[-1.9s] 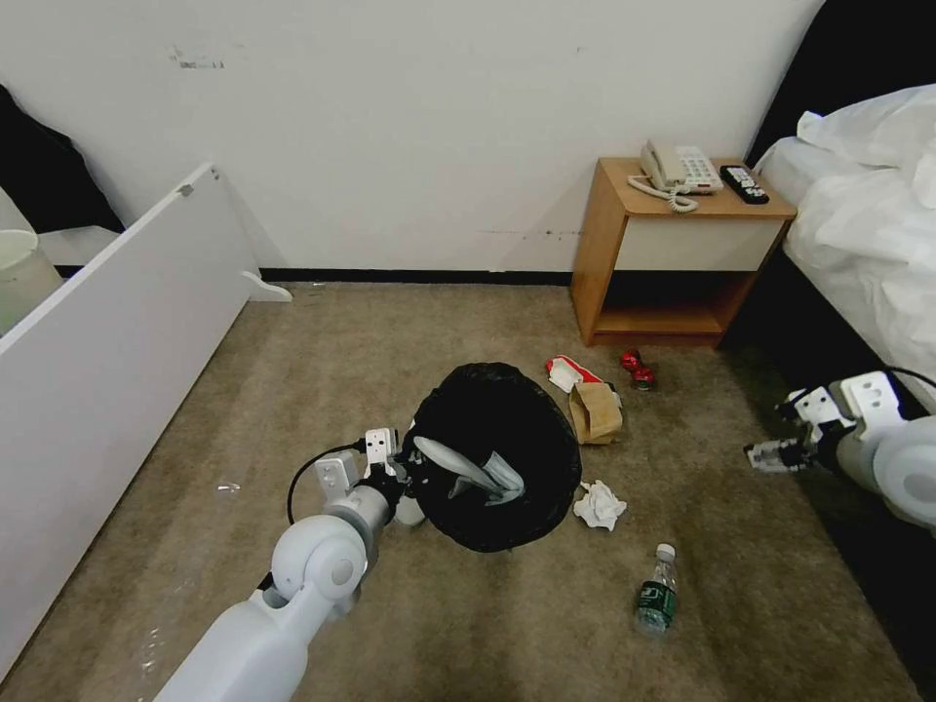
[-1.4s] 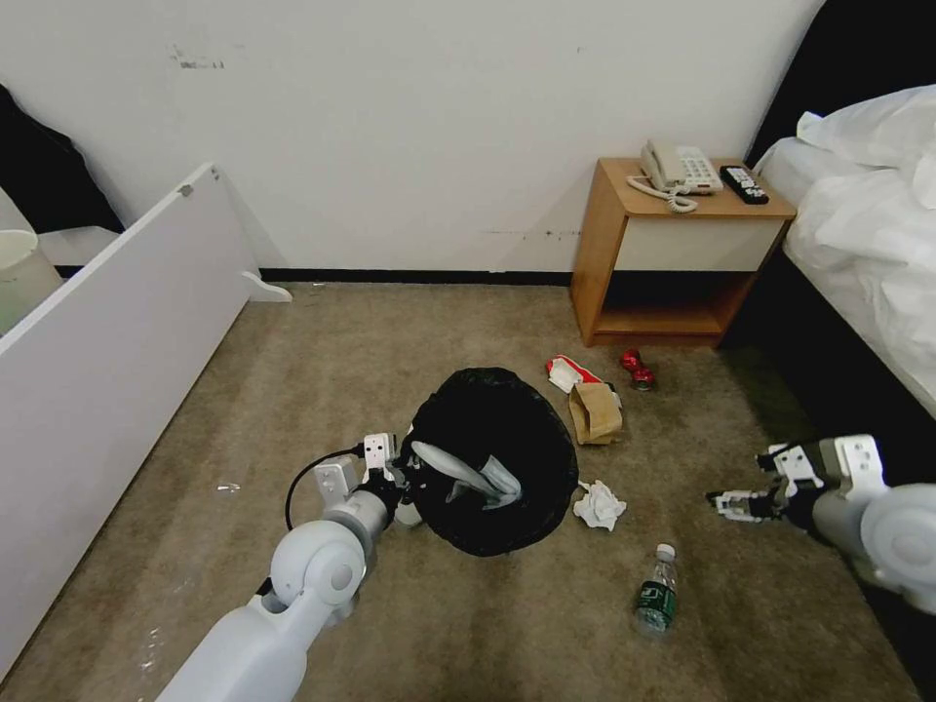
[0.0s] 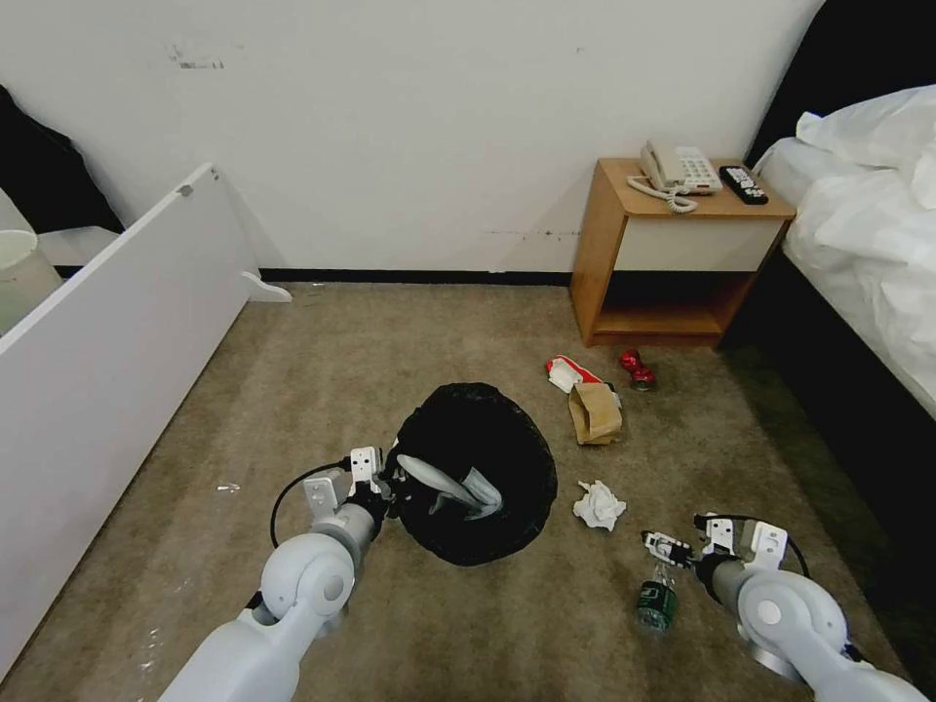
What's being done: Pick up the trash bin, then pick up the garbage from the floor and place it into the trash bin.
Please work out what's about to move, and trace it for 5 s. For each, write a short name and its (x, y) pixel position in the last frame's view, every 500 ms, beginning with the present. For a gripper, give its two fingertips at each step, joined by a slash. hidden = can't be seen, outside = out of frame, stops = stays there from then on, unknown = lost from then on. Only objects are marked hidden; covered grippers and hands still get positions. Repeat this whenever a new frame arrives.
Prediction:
black-lined trash bin: (471, 474) (466, 478) (462, 482) (458, 484) (457, 485) (455, 486) (456, 483) (474, 489) (491, 496) (509, 503) (544, 496)
clear plastic bottle with green label: (657, 594) (657, 594) (657, 594) (656, 593) (654, 591) (652, 589) (661, 573) (662, 491) (662, 409) (663, 326) (622, 353)
robot's left gripper: (410, 460)/(410, 460) (404, 460)/(405, 460) (401, 466)/(401, 466) (398, 473)/(398, 473) (396, 474)/(396, 474) (394, 472)/(395, 472) (395, 468)/(395, 468) (405, 467)/(405, 467) (428, 481)/(428, 481) (453, 481)/(453, 481) (485, 475)/(486, 475)
robot's right gripper: (700, 554)/(646, 532) (708, 575)/(654, 548) (691, 592)/(639, 563) (683, 601)/(632, 570) (676, 604)/(634, 578) (660, 596)/(644, 586) (668, 573)/(659, 568) (742, 477)/(730, 475) (713, 376)/(701, 379) (668, 329)/(658, 335) (628, 355)/(619, 363)

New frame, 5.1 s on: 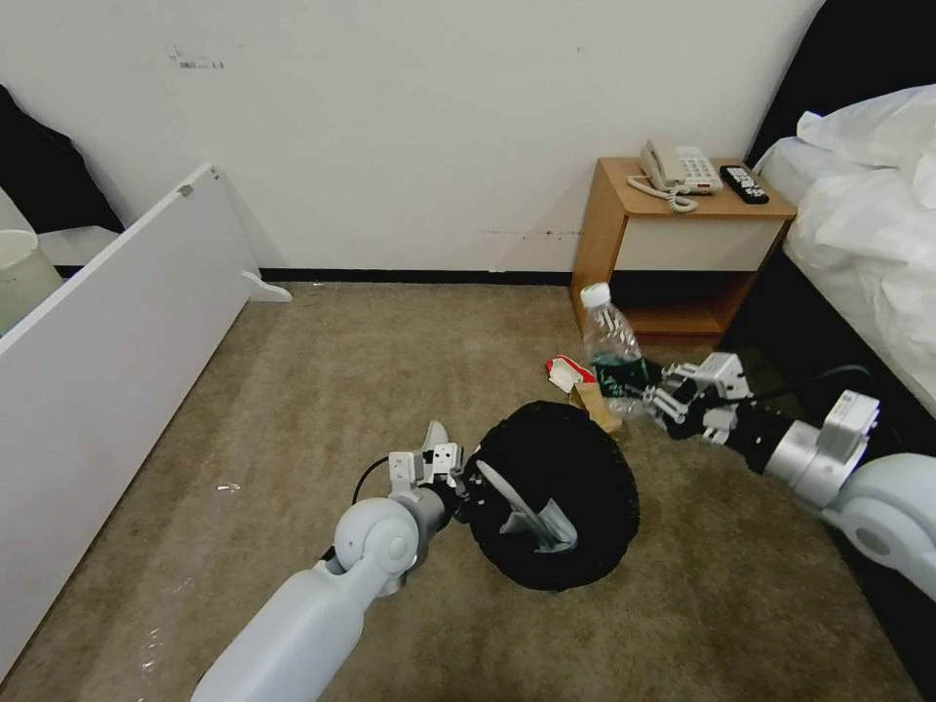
black-lined trash bin: (551, 494) (566, 490) (573, 496) (570, 494) (567, 493) (552, 495) (534, 499) (488, 487) (442, 474) (406, 465) (375, 459)
clear plastic bottle with green label: (614, 358) (584, 405) (572, 429) (568, 436) (556, 486) (546, 512) (538, 528) (494, 513) (449, 497) (412, 484) (380, 471)
robot's left gripper: (491, 473)/(491, 473) (502, 468)/(502, 468) (508, 475)/(508, 475) (506, 471)/(506, 471) (499, 474)/(500, 474) (495, 471)/(495, 471) (468, 486)/(468, 486) (408, 479)/(408, 479) (381, 477)/(381, 477) (324, 459)/(324, 459) (313, 450)/(314, 450)
robot's right gripper: (621, 367)/(613, 375) (591, 410)/(584, 419) (579, 434)/(572, 442) (584, 441)/(568, 460) (591, 436)/(558, 474) (585, 427)/(552, 466) (606, 371)/(568, 413) (628, 316)/(582, 353) (640, 310)/(593, 339) (660, 399)/(604, 415) (673, 446)/(616, 459)

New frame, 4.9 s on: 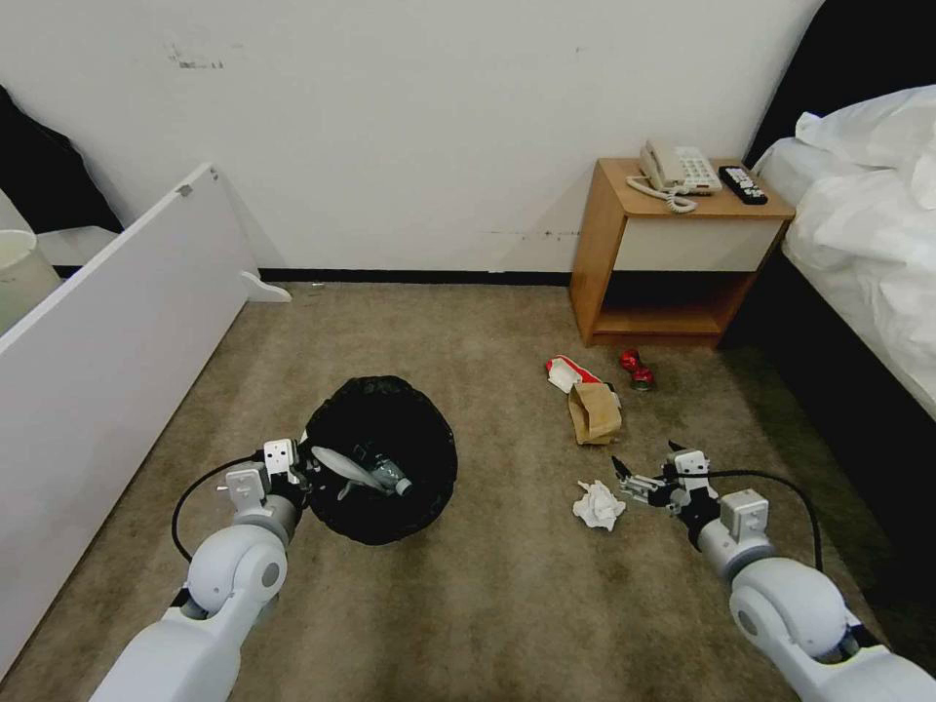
black-lined trash bin: (379, 459) (362, 472) (354, 487) (355, 489) (357, 492) (358, 491) (362, 489) (365, 486) stops
clear plastic bottle with green label: (385, 472) (366, 483) (359, 497) (361, 499) (363, 503) (367, 501) (372, 498) stops
robot's left gripper: (316, 451)/(316, 451) (289, 467)/(290, 467) (288, 476)/(288, 476) (287, 481)/(287, 481) (293, 485)/(293, 485) (295, 484)/(296, 484) (303, 483)/(303, 483) stops
robot's right gripper: (674, 444)/(617, 457) (665, 449)/(607, 459) (656, 453)/(598, 462) (665, 465)/(609, 472) (643, 486)/(592, 486) (612, 502)/(564, 501) (614, 511)/(567, 508) (628, 513)/(581, 508) (631, 512)/(584, 507) (627, 508)/(581, 503) (619, 506)/(576, 502)

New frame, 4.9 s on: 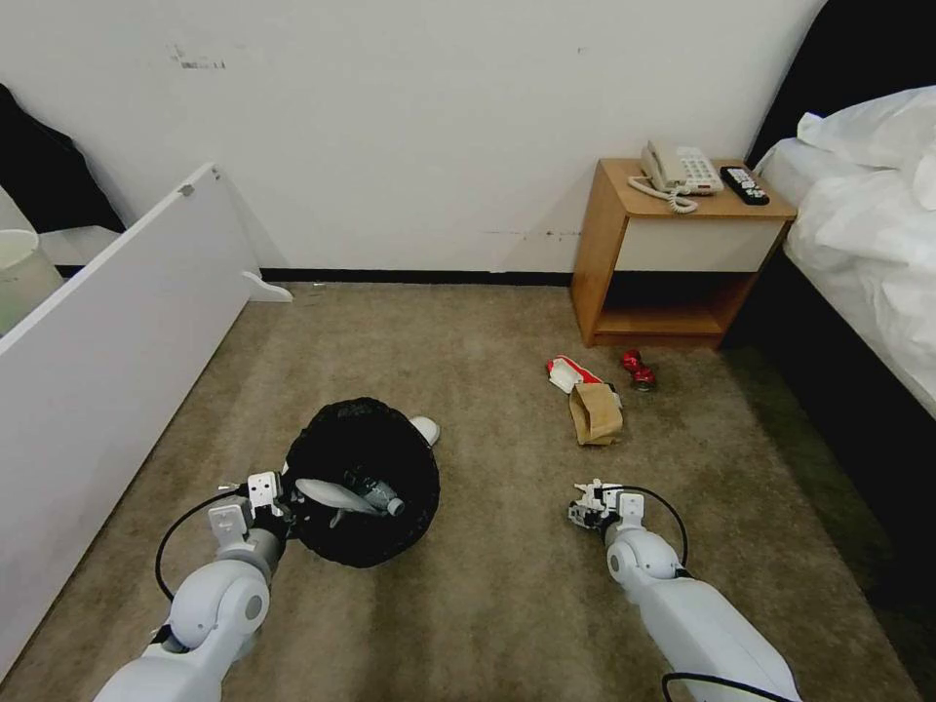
black-lined trash bin: (360, 481) (361, 481) (376, 482) (402, 484) (448, 491) (494, 499) (514, 500) (516, 492) (522, 486) stops
clear plastic bottle with green label: (376, 494) (376, 494) (389, 495) (415, 497) (459, 504) (501, 514) (520, 516) (522, 508) (528, 502) stops
crumpled white tissue: (595, 503) (591, 498) (605, 467) (631, 413) (647, 338) (614, 318) (572, 355) (565, 395) (544, 425) (538, 456) (533, 487)
robot's left gripper: (303, 484)/(303, 484) (303, 485)/(303, 485) (310, 481)/(311, 481) (337, 476)/(338, 476) (387, 467)/(387, 467) (437, 478)/(437, 478) (457, 476)/(457, 476) (458, 468)/(458, 468) (465, 463)/(465, 463) (474, 465)/(474, 465) (467, 461)/(467, 461)
robot's right gripper: (620, 506)/(575, 502) (608, 506)/(586, 505) (624, 487)/(624, 487) (646, 430)/(646, 430) (667, 339)/(667, 339) (622, 320)/(622, 320) (582, 354)/(582, 354) (577, 404)/(577, 404) (553, 426)/(553, 426) (534, 433)/(529, 438) (551, 436)/(524, 465)

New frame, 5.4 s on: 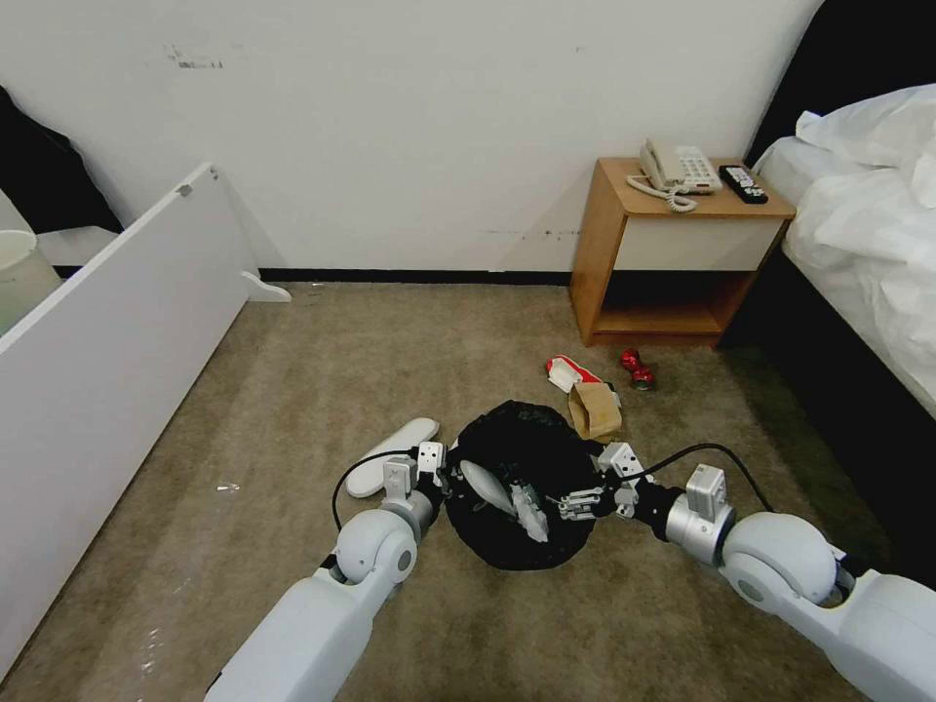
black-lined trash bin: (522, 486) (490, 477) (426, 455) (376, 460) (360, 480) (363, 485) (372, 485) (378, 486) (367, 480) (357, 477) (347, 474)
clear plastic bottle with green label: (528, 502) (500, 493) (438, 471) (388, 469) (372, 483) (373, 486) (379, 485) (384, 486) (375, 479) (365, 475) (355, 472)
crumpled white tissue: (529, 513) (505, 504) (447, 482) (399, 486) (383, 504) (385, 509) (392, 508) (397, 510) (388, 503) (379, 498) (369, 495)
robot's left gripper: (463, 460)/(463, 460) (458, 466)/(459, 466) (366, 440)/(366, 440) (302, 449)/(302, 449) (277, 459)/(278, 459) (287, 470)/(287, 470) (291, 471)/(291, 471) (301, 471)/(301, 471) (295, 470)/(295, 470) (247, 463)/(247, 463) (255, 461)/(255, 461)
robot's right gripper: (575, 440)/(537, 482) (580, 433)/(541, 473) (654, 335)/(595, 360) (720, 303)/(647, 321) (772, 340)/(689, 347) (785, 409)/(696, 410) (756, 426)/(669, 428) (740, 432)/(653, 435) (733, 430)/(647, 435) (713, 426)/(631, 432) (711, 429)/(630, 434)

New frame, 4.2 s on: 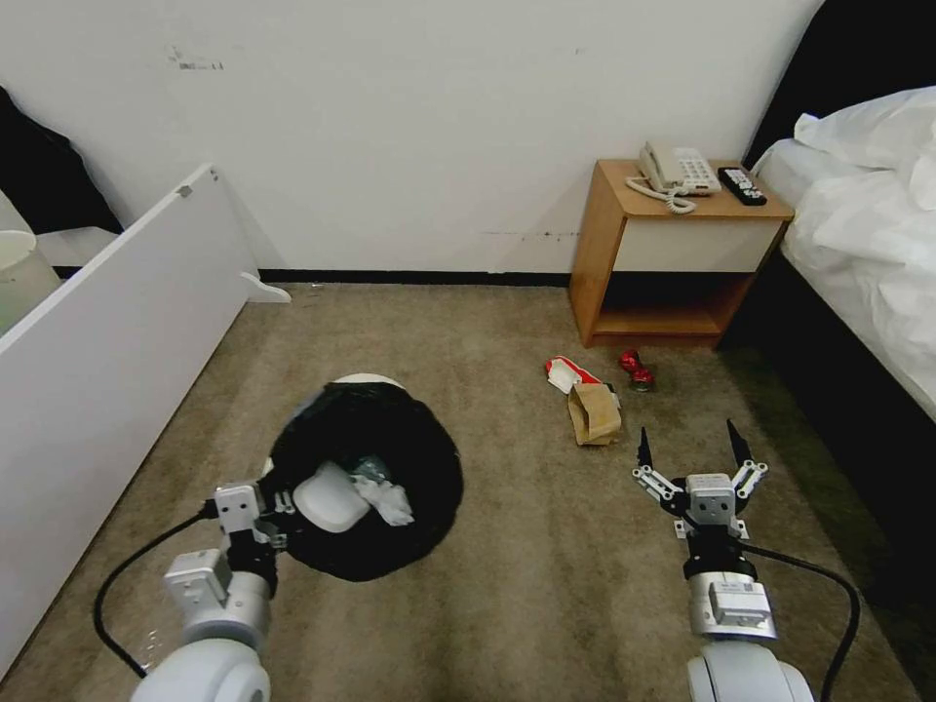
black-lined trash bin: (363, 478) (353, 475) (343, 472) (333, 469) (332, 469) (306, 473) (261, 482) (240, 485) (220, 488) (209, 490) (213, 492)
clear plastic bottle with green label: (371, 477) (361, 474) (351, 471) (341, 468) (340, 467) (313, 472) (268, 483) (249, 487) (231, 491) stops
crumpled white tissue: (385, 500) (375, 497) (365, 493) (355, 490) (354, 489) (328, 494) (284, 504) (265, 507) (247, 509) stops
robot's left gripper: (272, 467)/(272, 467) (250, 463)/(250, 463) (258, 462)/(258, 462) (257, 462)/(257, 462) (257, 462)/(257, 462) (224, 467)/(224, 467) (159, 492)/(159, 492) (147, 501)/(148, 501) (124, 494)/(124, 494) stops
robot's right gripper: (728, 427)/(643, 432) (711, 426)/(629, 432) (712, 432)/(631, 438) (708, 433)/(628, 440) (704, 433)/(624, 441) (669, 434)/(595, 446) (581, 442)/(522, 458) (521, 457)/(469, 460) (478, 481)/(431, 466) (473, 510)/(427, 489) (463, 530)/(419, 501)

